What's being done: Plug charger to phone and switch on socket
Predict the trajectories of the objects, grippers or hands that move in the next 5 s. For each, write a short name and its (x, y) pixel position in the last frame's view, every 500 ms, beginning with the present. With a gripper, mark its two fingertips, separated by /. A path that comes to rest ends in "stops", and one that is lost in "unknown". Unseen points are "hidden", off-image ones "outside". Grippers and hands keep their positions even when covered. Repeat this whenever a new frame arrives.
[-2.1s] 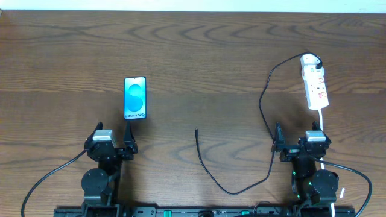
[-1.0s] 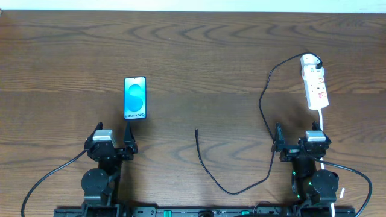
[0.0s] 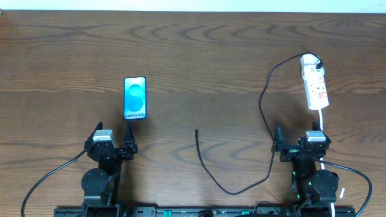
robot's left gripper: (103, 124)/(128, 123) (103, 124)/(128, 123) (102, 124)/(128, 123) (102, 124)/(128, 123) (102, 124)/(128, 123) (102, 123)/(128, 122) (95, 100)/(123, 99) (98, 88)/(125, 87) (100, 79)/(127, 79) (102, 73)/(128, 73) (105, 77)/(130, 78)

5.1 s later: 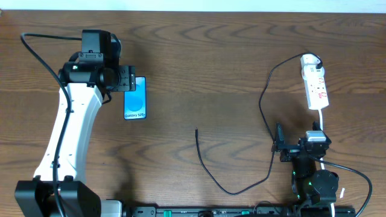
robot's left gripper: (105, 78)/(131, 78) (109, 91)/(133, 91) (112, 95)/(135, 96) (109, 94)/(138, 95) (107, 94)/(137, 94) (108, 86)/(138, 86) (121, 94)/(150, 96) (121, 87)/(149, 88) stops

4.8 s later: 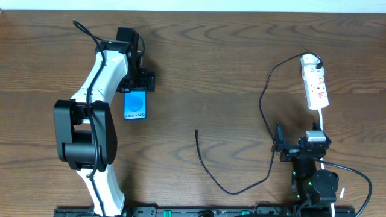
robot's left gripper: (122, 88)/(149, 89) (122, 88)/(150, 89) (121, 90)/(148, 90) (118, 94)/(145, 93) (119, 94)/(146, 93) (121, 93)/(147, 92) (123, 92)/(149, 92) (123, 95)/(149, 94) (124, 99)/(150, 97) stops

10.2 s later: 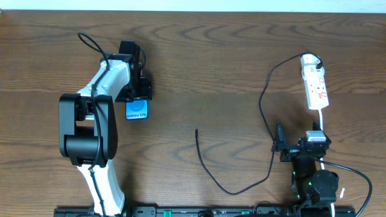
blue-screen Galaxy phone: (137, 98) (137, 98) (137, 98) (137, 98) (136, 98) (137, 96) (142, 94) (158, 92) (172, 85) (181, 78) (183, 76)
robot's left gripper: (128, 99)/(147, 98) (128, 99)/(147, 98) (128, 99)/(147, 98) (128, 99)/(147, 99) (127, 100)/(146, 99) (125, 95)/(145, 94) (134, 95)/(153, 93) (151, 94)/(168, 90) (166, 88)/(180, 82) (175, 84)/(185, 72) (180, 82)/(187, 66)

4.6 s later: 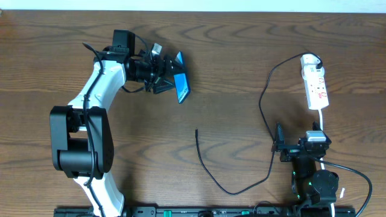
blue-screen Galaxy phone: (182, 77) (184, 75) (185, 75) (187, 76) stops
robot's left gripper: (177, 83)/(186, 70) (181, 83)/(187, 66) (183, 84)/(187, 64) (187, 84)/(189, 62) stops

